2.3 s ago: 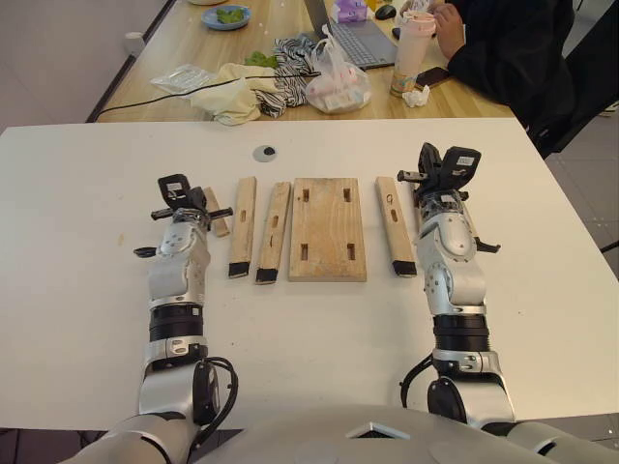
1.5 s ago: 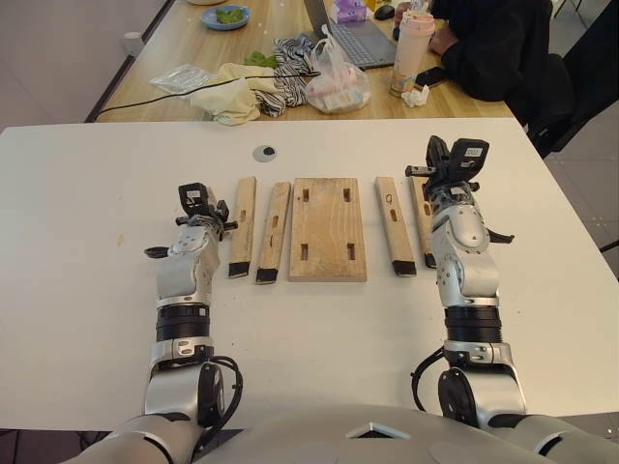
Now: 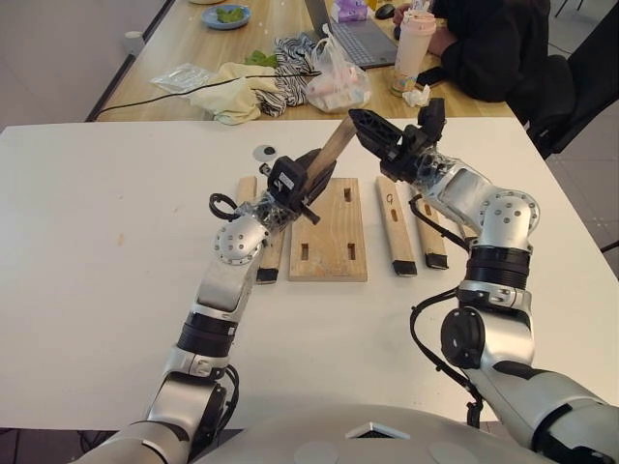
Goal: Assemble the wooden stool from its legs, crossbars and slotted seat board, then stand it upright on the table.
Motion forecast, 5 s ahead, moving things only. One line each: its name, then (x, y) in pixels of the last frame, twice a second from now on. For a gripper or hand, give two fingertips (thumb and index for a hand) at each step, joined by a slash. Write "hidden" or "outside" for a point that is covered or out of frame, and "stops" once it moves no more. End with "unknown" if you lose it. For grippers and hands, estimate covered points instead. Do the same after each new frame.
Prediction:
plain wooden crossbar: (328, 156) (337, 158) (381, 152) (446, 163) (456, 187) (456, 188) (454, 192) (454, 195) (463, 120) (429, 76) (396, 90)
wooden leg with black tip: (427, 219) (427, 219) (427, 219) (427, 219) (430, 219) (434, 220) (435, 222) (434, 222) (422, 148) (345, 117) (303, 142)
left gripper: (320, 150)/(337, 160) (327, 156)/(344, 167) (316, 159)/(336, 172) (291, 160)/(312, 171) (283, 159)/(297, 165) (285, 158)/(298, 165) (277, 160)/(291, 165) (264, 160)/(279, 164) (281, 152)/(302, 152) (269, 112)/(291, 118) (259, 89)/(278, 94)
right gripper: (349, 112)/(362, 110) (347, 125)/(360, 122) (388, 126)/(402, 123) (456, 141)/(469, 137) (464, 169)/(475, 165) (453, 190)/(466, 185) (435, 227)/(456, 223) (436, 244)/(461, 238) (425, 192)/(452, 184) (396, 190)/(413, 171) (376, 217)/(386, 190)

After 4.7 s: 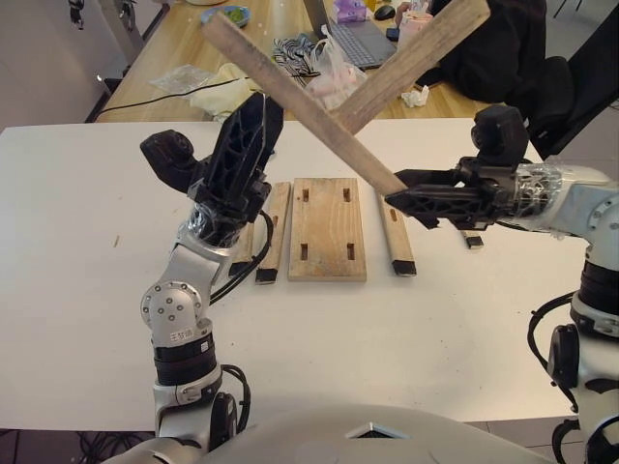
plain wooden crossbar: (410, 67) (387, 106) (347, 106) (330, 159) (331, 196) (336, 210) stops
wooden leg with black tip: (309, 113) (300, 160) (268, 144) (274, 174) (282, 193) (286, 202) (286, 208) stops
wooden leg with black tip: (274, 232) (274, 232) (274, 232) (274, 232) (274, 232) (274, 232) (274, 232) (274, 232) (274, 232) (264, 228) (253, 164)
left gripper: (259, 93)/(280, 102) (259, 87)/(277, 88) (232, 60)/(244, 65) (262, 109)/(274, 117) (291, 146)/(298, 163) (301, 167)/(305, 191) (293, 185)/(299, 211) (265, 209)/(279, 230) (252, 218)/(277, 218) (251, 246)/(275, 249) (235, 188)/(258, 193)
right gripper: (384, 199)/(396, 174) (370, 229)/(380, 200) (356, 250)/(362, 224) (400, 188)/(407, 177) (418, 164)/(425, 159) (419, 169)/(425, 164) (419, 173)/(425, 168) (423, 171)/(429, 166) (458, 160)/(468, 157) (473, 162)/(484, 160) (479, 104)/(490, 104)
hand on the left: (403, 12)/(396, 18) (399, 12)/(392, 18) (399, 12)/(392, 18) (402, 10)/(394, 18) (402, 11)/(394, 19) (400, 15)/(392, 23) (398, 19)/(390, 26) (399, 11)/(391, 18) (400, 11)/(393, 17) (403, 12)/(395, 16) (442, 3)/(434, 3)

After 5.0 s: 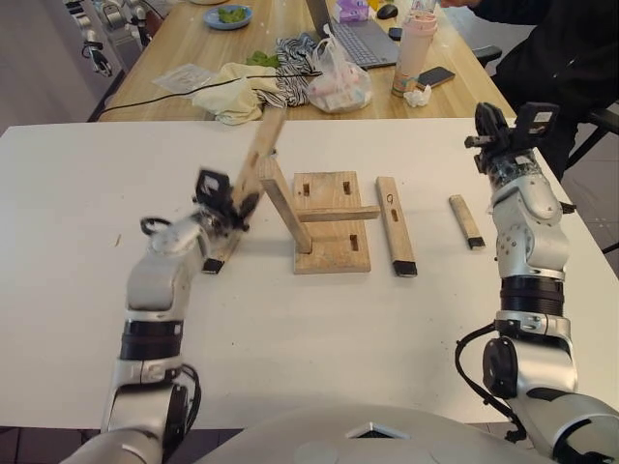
wooden leg with black tip: (253, 164) (274, 34) (322, 34) (316, 37) (342, 65) (364, 108) (387, 151) (406, 178) (412, 184) (405, 192) (399, 197)
left gripper: (235, 188)/(258, 193) (261, 31)/(290, 43) (295, 46)/(315, 72) (295, 43)/(315, 66) (305, 71)/(322, 93) (309, 82)/(323, 97) (313, 93)/(324, 102) (317, 104)/(327, 109) (318, 113)/(327, 119) (313, 120)/(321, 126) (310, 128)/(318, 133)
right gripper: (479, 104)/(490, 104) (434, 17)/(455, 17) (410, 0)/(434, 0) (399, 0)/(421, 0) (395, 18)/(414, 17) (403, 62)/(420, 60) (412, 107)/(427, 103) (421, 134)/(433, 128) (421, 146)/(429, 135) (408, 173)/(409, 154) (398, 191)/(395, 167)
hand on the left: (442, 3)/(434, 3) outside outside outside outside outside outside (489, 69)/(481, 77) (489, 71)/(481, 79) stops
hand on the right: outside outside outside outside outside outside outside (551, 135)/(541, 150) (553, 135)/(542, 149) (557, 130)/(545, 144) (563, 128)/(551, 141)

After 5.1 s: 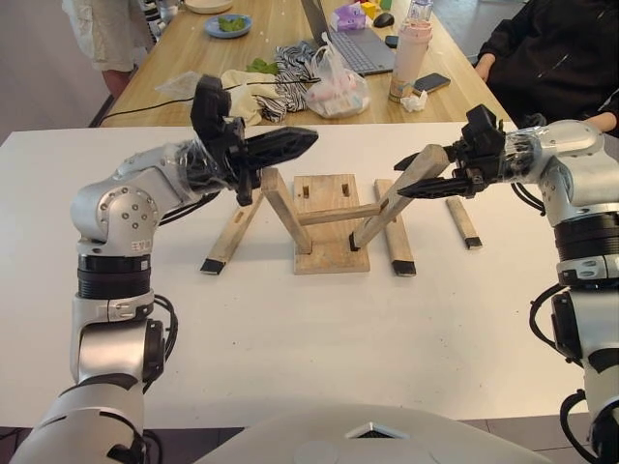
slotted wooden seat board: (330, 222) (330, 222) (328, 217) (309, 210) (311, 211) (314, 212) (315, 211) (301, 205) (296, 204) (297, 206) (299, 212)
plain wooden crossbar: (339, 214) (339, 213) (335, 202) (313, 197) (314, 199) (316, 200) (316, 199) (295, 195) (287, 194) (284, 194) (273, 192)
wooden leg with black tip: (286, 211) (286, 211) (287, 194) (260, 187) (262, 188) (264, 189) (265, 188) (244, 186) (236, 186) (235, 183) (234, 173)
wooden leg with black tip: (399, 197) (391, 198) (386, 194) (362, 189) (363, 190) (365, 191) (365, 191) (346, 185) (338, 185) (330, 187) (307, 197)
left gripper: (310, 130)/(318, 135) (308, 140)/(316, 145) (303, 109)/(312, 116) (310, 6)/(327, 7) (323, 102)/(334, 106) (332, 173)/(340, 179) (333, 171)/(342, 177) (267, 86)/(280, 87) (215, 73)/(230, 73) (192, 107)/(207, 108) (192, 115)/(209, 119)
right gripper: (397, 192)/(394, 168) (387, 198)/(383, 172) (379, 194)/(378, 171) (354, 190)/(353, 166) (353, 196)/(352, 172) (356, 194)/(355, 169) (380, 148)/(378, 124) (398, 107)/(406, 101) (360, 141)/(376, 142) (326, 149)/(348, 151) (296, 157)/(318, 157)
hand on the right: (565, 128)/(553, 141) (571, 127)/(558, 140) (569, 128)/(557, 142) (558, 124)/(546, 139) (556, 133)/(546, 147) (557, 139)/(548, 152) (565, 133)/(554, 146) (557, 131)/(546, 146) (553, 136)/(543, 151) (558, 137)/(549, 152) (566, 137)/(559, 154)

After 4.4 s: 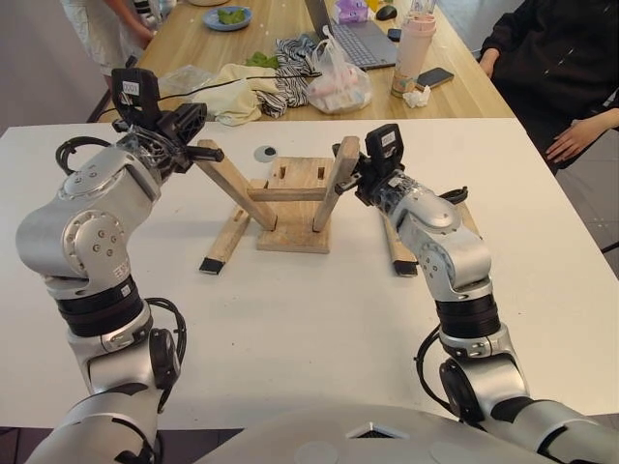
slotted wooden seat board: (296, 204) (299, 211) (301, 217) (308, 225) (317, 232) (321, 235) (324, 238) (324, 236) (323, 233) stops
plain wooden crossbar: (287, 194) (276, 192) (264, 191) (257, 189) (263, 183) (279, 172) (296, 161) (302, 155) (306, 150) (309, 146) (309, 146)
wooden leg with black tip: (235, 186) (234, 176) (234, 166) (239, 158) (249, 155) (254, 157) (258, 159) (285, 152) (317, 143) (349, 133) (349, 133)
wooden leg with black tip: (337, 185) (313, 195) (290, 205) (266, 213) (265, 204) (296, 175) (327, 146) (315, 139) (292, 138) (270, 137) (270, 137)
short crossbar with black tip: (466, 221) (466, 221) (466, 221) (466, 221) (466, 221) (466, 221) (466, 221) (466, 221) (466, 221) (466, 221) (426, 166)
left gripper: (192, 104)/(206, 105) (192, 113)/(209, 116) (192, 121)/(211, 127) (176, 109)/(194, 113) (171, 105)/(184, 106) (217, 160)/(227, 163) (263, 214)/(270, 220) (238, 227)/(246, 230) (197, 228)/(206, 230) (155, 230)/(166, 229) (218, 167)/(230, 166)
right gripper: (334, 147)/(356, 150) (304, 155)/(326, 155) (274, 163)/(296, 161) (281, 164)/(297, 160) (319, 173)/(326, 167) (319, 208)/(325, 202) (318, 243)/(323, 236) (363, 240)/(371, 234) (418, 227)/(431, 223) (474, 215)/(491, 212) (432, 175)/(451, 166)
hand on the right: (556, 136)/(546, 152) (564, 137)/(556, 153) (572, 138)/(566, 155) stops

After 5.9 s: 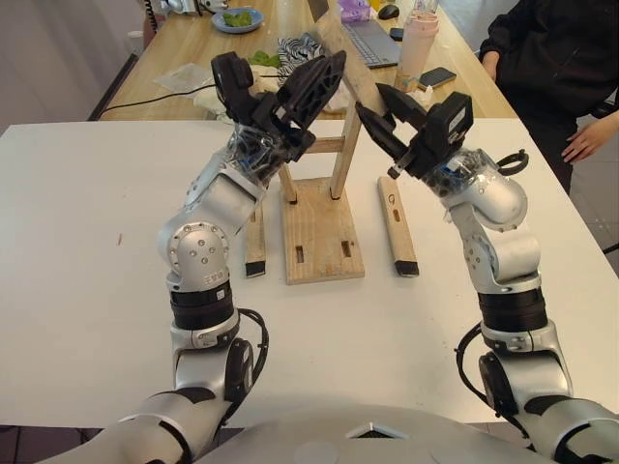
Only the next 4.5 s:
wooden leg with black tip: (254, 226) (253, 226) (253, 226) (252, 227) (252, 227) (250, 227) (249, 227) (241, 229) (229, 234) (229, 246)
short crossbar with black tip: (353, 68) (333, 98) (230, 166) (220, 185) (217, 191) (226, 194) (234, 196) (229, 199) (219, 205) (209, 222)
left gripper: (331, 53)/(345, 51) (323, 61)/(336, 58) (210, 141)/(224, 135) (199, 166)/(211, 161) (197, 172)/(209, 166) (209, 178)/(222, 171) (221, 184)/(235, 176) (225, 208)/(242, 205) (218, 235)/(241, 234) (206, 267)/(230, 273)
right gripper: (356, 104)/(377, 84) (335, 131)/(356, 112) (415, 150)/(431, 143) (436, 147)/(446, 148) (435, 145)/(445, 146) (429, 148)/(438, 149) (424, 151)/(432, 152) (433, 158)/(442, 159) (433, 158)/(442, 159) (442, 156)/(451, 157)
hand on the left: (495, 73)/(489, 81) (493, 72)/(487, 80) (495, 73)/(489, 82) (491, 72)/(485, 79) (492, 72)/(486, 80) (490, 75)/(484, 83) (487, 77)/(482, 86) (485, 77)/(479, 85) (477, 10)/(472, 15) (432, 30)/(427, 21)

